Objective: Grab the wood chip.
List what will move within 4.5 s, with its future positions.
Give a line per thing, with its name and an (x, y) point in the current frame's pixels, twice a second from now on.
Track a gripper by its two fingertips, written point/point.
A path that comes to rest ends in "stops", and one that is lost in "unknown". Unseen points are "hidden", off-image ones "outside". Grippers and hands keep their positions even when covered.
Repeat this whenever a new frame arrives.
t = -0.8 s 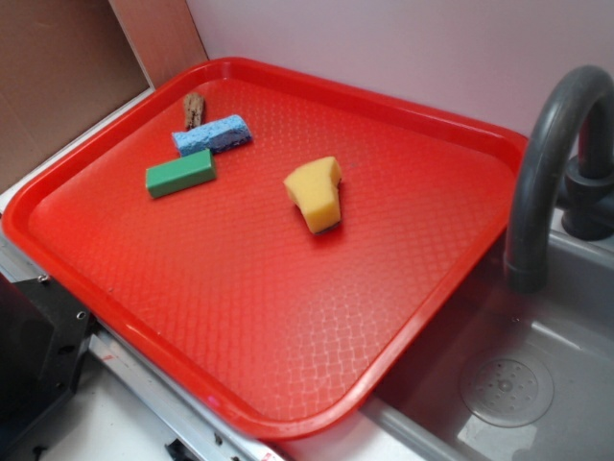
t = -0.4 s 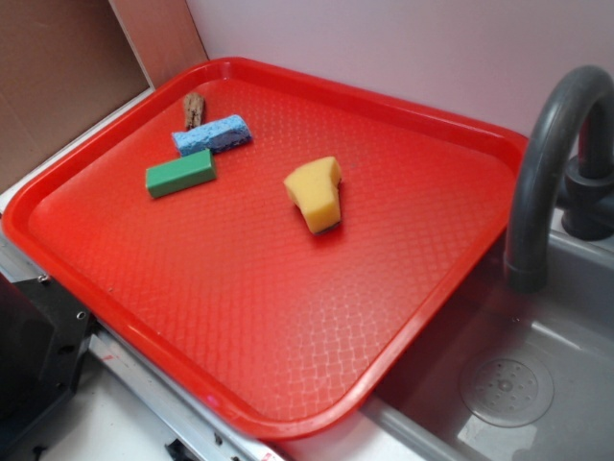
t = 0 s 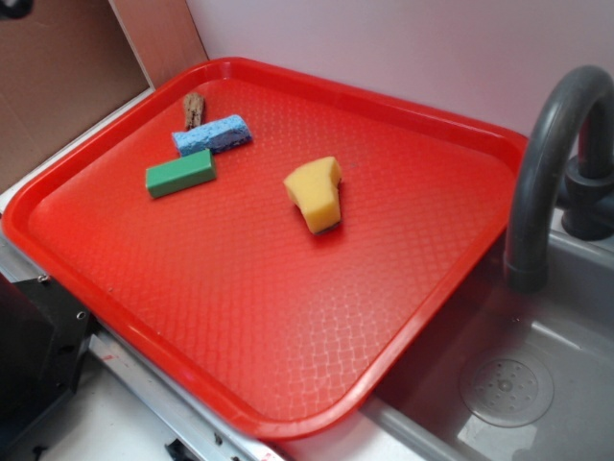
brown wood chip: (194, 112) (194, 112) (194, 112) (194, 112) (194, 112) (194, 112) (190, 115) (183, 119) hidden hidden
green block: (180, 174) (180, 174) (180, 174) (180, 174) (180, 174) (180, 174) (180, 174) (181, 176) (183, 188) (183, 193)
robot's right gripper: outside/(22, 3) (20, 36)/(88, 6) (91, 57)/(149, 24) (159, 85)/(215, 58) (181, 113)/(235, 92) (196, 120)/(240, 104) (202, 121)/(232, 110) (181, 119)/(212, 108) (136, 19)/(172, 5) outside

